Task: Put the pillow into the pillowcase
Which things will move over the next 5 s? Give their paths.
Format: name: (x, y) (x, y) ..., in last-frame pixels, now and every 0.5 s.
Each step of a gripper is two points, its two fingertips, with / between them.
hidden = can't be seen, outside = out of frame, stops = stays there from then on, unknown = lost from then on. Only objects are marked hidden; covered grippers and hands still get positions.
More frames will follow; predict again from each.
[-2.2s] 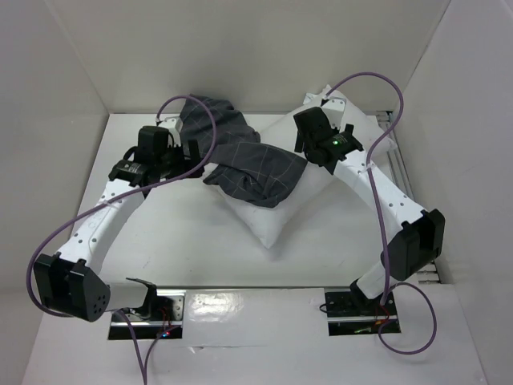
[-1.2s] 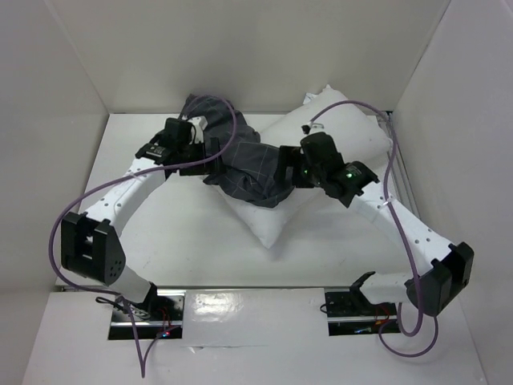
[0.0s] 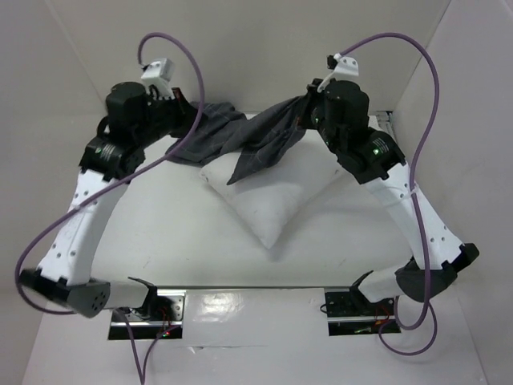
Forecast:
dark checked pillowcase: (237, 135) (257, 133) (261, 137) (262, 137) (262, 137) (260, 128) (265, 125) (274, 136) (238, 139) (197, 165) (198, 182)
robot's left gripper: (207, 117)/(208, 117) (181, 159)/(202, 151) (247, 150)/(269, 151) (254, 162)/(277, 163) (248, 166)/(271, 165) (267, 158)/(267, 158) (195, 95)/(195, 95) (167, 109)/(167, 109) (164, 70)/(164, 70) (109, 117)/(126, 102) (205, 147)/(227, 144)
robot's right gripper: (300, 102)/(300, 102) (330, 107)/(357, 115) (338, 130)/(364, 141) (326, 138)/(349, 148) (335, 138)/(338, 139) (336, 123)/(336, 123) (350, 71)/(350, 71) (385, 65)/(385, 65) (271, 49)/(271, 49) (232, 100)/(250, 102) (265, 123)/(290, 120)

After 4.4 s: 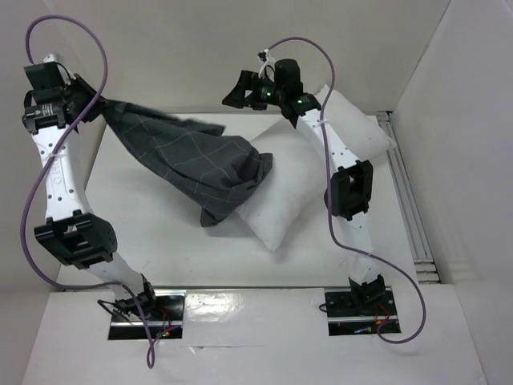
dark checked pillowcase: (197, 160) (198, 177) (196, 189) (179, 169) (165, 142) (167, 149) (160, 146) (168, 170) (175, 194) stops
robot's left gripper: (109, 105)/(112, 102) (184, 129)/(206, 123) (209, 174)/(211, 174) (187, 138)/(187, 138) (167, 111)/(167, 111) (166, 111)/(166, 111) (142, 103)/(142, 103) (135, 106)/(135, 106) (155, 129)/(175, 121) (226, 146)/(247, 145) (246, 165)/(246, 165)
robot's right gripper: (223, 102)/(240, 103) (271, 98)/(294, 96) (234, 174)/(253, 169) (211, 132)/(211, 132) (205, 96)/(229, 87) (196, 167)/(215, 161) (208, 148)/(208, 148) (199, 217)/(204, 210) (289, 150)/(319, 152) (335, 152)/(359, 165) (342, 152)/(342, 152)

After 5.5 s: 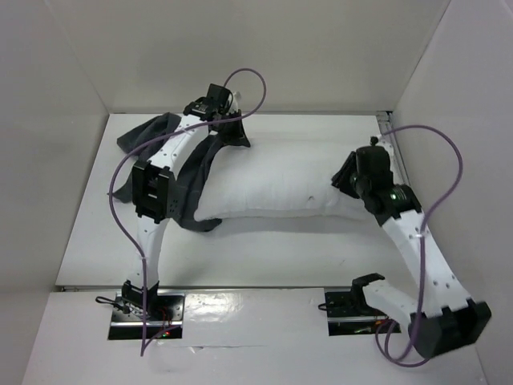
white pillow: (300, 178) (308, 198) (311, 195) (335, 196) (345, 204) (353, 213) stops
dark checked pillowcase: (168, 170) (177, 166) (185, 165) (194, 165) (184, 162) (171, 159) (168, 158) (168, 158) (168, 158) (170, 160) (175, 162)
robot's left gripper: (250, 146)/(250, 146) (239, 134)/(256, 129) (198, 129)/(216, 123) (159, 173)/(178, 162) (178, 166)/(178, 166) (145, 136)/(156, 128) (175, 158)/(197, 154) (174, 189)/(194, 185) (182, 169)/(182, 169) (185, 166)/(185, 166) (185, 172)/(185, 172)
robot's right gripper: (334, 177)/(345, 182) (312, 174)/(340, 182) (311, 176)/(311, 176) (337, 177)/(353, 180) (261, 157)/(289, 153) (280, 174)/(280, 174) (264, 172)/(290, 169) (243, 164)/(268, 160) (233, 149)/(257, 145) (220, 168)/(242, 155) (209, 172)/(220, 163)

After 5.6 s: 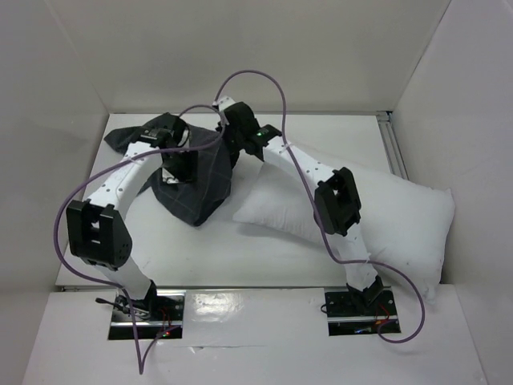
white pillow: (354, 215) (354, 215) (354, 215) (354, 215) (354, 215) (354, 215) (352, 214) (348, 215) (339, 221) (326, 229) (317, 219)
dark checked pillowcase: (180, 164) (178, 164) (179, 164) (179, 161) (181, 157) (194, 167) (193, 168) (192, 168) (190, 166) (188, 165) (185, 162)
robot's left gripper: (177, 190)/(195, 188) (202, 205)/(224, 204) (212, 191)/(224, 190) (204, 168)/(204, 168) (179, 153)/(179, 153) (197, 165)/(197, 165) (201, 154)/(201, 154) (203, 155)/(203, 155) (204, 147)/(204, 147) (199, 147)/(199, 147) (192, 163)/(192, 163)
robot's right gripper: (228, 144)/(228, 144) (234, 146)/(234, 146) (240, 144)/(240, 144) (240, 142)/(240, 142) (233, 129)/(233, 129) (248, 129)/(268, 127) (270, 145)/(298, 143) (285, 173)/(285, 173) (276, 198)/(276, 198) (255, 212)/(255, 212) (251, 185)/(251, 185)

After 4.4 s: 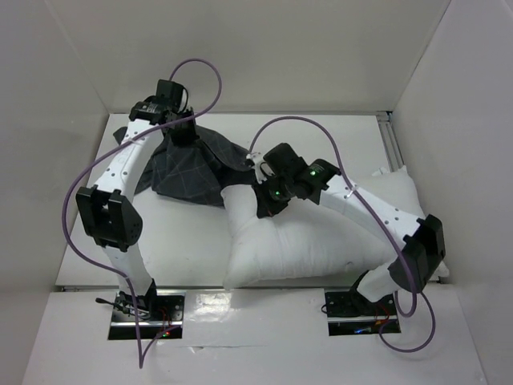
white pillow: (328, 231) (319, 221) (317, 205) (314, 197) (312, 195) (308, 196) (306, 197) stops
dark checked pillowcase: (189, 165) (185, 163) (184, 164) (182, 162) (180, 162) (177, 163) (174, 164) (172, 166) stops
robot's left gripper: (200, 146)/(200, 146) (193, 161)/(193, 161) (196, 172)/(196, 172) (200, 175)/(200, 175) (202, 160)/(202, 160) (206, 163)/(224, 162) (196, 146)/(214, 144) (201, 132)/(222, 127) (212, 147)/(226, 144) (222, 146)/(222, 146) (230, 117)/(230, 117)
robot's right gripper: (259, 215)/(259, 215) (249, 189)/(249, 189) (258, 155)/(258, 155) (257, 143)/(257, 143) (255, 143)/(255, 143) (241, 159)/(241, 159) (239, 159)/(239, 159) (238, 160)/(238, 160) (239, 160)/(239, 160) (239, 160)/(239, 160) (237, 165)/(237, 165)

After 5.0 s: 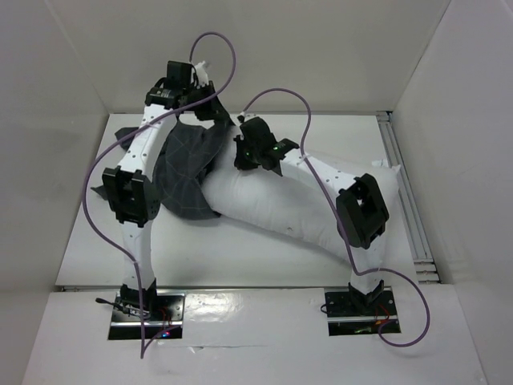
white pillow: (303, 198) (312, 201) (315, 201) (317, 201) (316, 200) (313, 195) (305, 190) stops
dark checked pillowcase: (170, 168) (185, 167) (187, 167) (188, 168) (186, 166) (182, 160) stops
robot's left gripper: (230, 117)/(230, 117) (266, 129)/(266, 129) (259, 134)/(274, 128) (216, 129)/(231, 129) (221, 178)/(239, 181) (241, 151)/(241, 151) (237, 169)/(237, 169) (222, 140)/(232, 139) (218, 129)/(236, 125) (231, 126)/(241, 124) (245, 122)/(245, 122)
robot's right gripper: (237, 165)/(237, 165) (249, 166)/(249, 166) (253, 164)/(253, 164) (254, 162)/(254, 162) (252, 162)/(252, 162) (250, 151)/(250, 151) (246, 137)/(246, 137) (241, 147)/(259, 149) (266, 145)/(291, 147) (287, 156)/(314, 159) (289, 166)/(312, 168)

